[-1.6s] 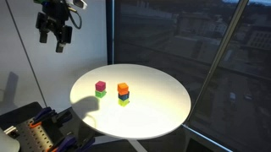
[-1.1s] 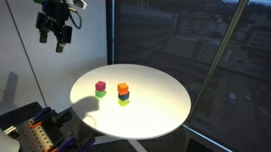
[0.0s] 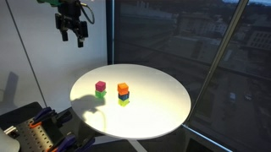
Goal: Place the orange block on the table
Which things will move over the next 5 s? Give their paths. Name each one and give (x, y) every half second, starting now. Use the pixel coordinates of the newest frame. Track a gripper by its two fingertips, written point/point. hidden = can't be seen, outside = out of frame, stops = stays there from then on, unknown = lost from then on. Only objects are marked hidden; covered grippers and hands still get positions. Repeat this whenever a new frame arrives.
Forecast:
gripper: (80, 48)/(66, 42) (98, 51)/(87, 46) (111, 57)/(99, 52) (120, 66)/(109, 61) (124, 73)/(113, 68) (126, 77)/(116, 72) (129, 79)/(119, 74) (129, 79)/(119, 74) (127, 82)/(118, 77) stops

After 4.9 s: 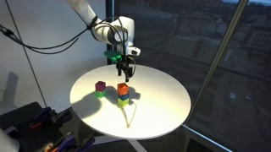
gripper: (127, 82)/(120, 76) (126, 84)/(120, 78) (127, 85)/(121, 79) (127, 87)/(121, 81) (127, 87)/(121, 81) (127, 88)/(121, 82) (126, 89)/(120, 83) (125, 90)/(119, 84) (125, 91)/(119, 85) (123, 92)/(120, 88) (123, 92)/(120, 88)

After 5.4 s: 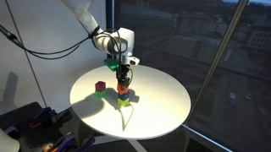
orange block: (122, 88) (122, 85) (120, 83) (116, 86) (112, 90) (111, 93) (110, 97) (109, 98) (107, 98) (107, 101) (107, 104)
gripper: (123, 90)/(119, 86) (122, 87)/(119, 83) (121, 84)/(117, 81) (117, 87)/(112, 84) (113, 91)/(108, 88) (111, 95)/(106, 92) (111, 98)/(106, 95) (111, 100)/(106, 97) (108, 99)/(103, 97) (109, 99)/(102, 95) (111, 99)/(102, 95)

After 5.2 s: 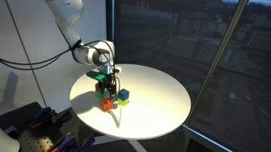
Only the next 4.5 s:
gripper: (111, 99)/(103, 95) (112, 93)/(103, 88) (110, 85)/(101, 81) (109, 79)/(98, 75) (107, 74)/(96, 70) (103, 71)/(93, 67) (97, 68)/(88, 64) (94, 65)/(85, 62) (92, 63)/(82, 60) (91, 63)/(82, 60)

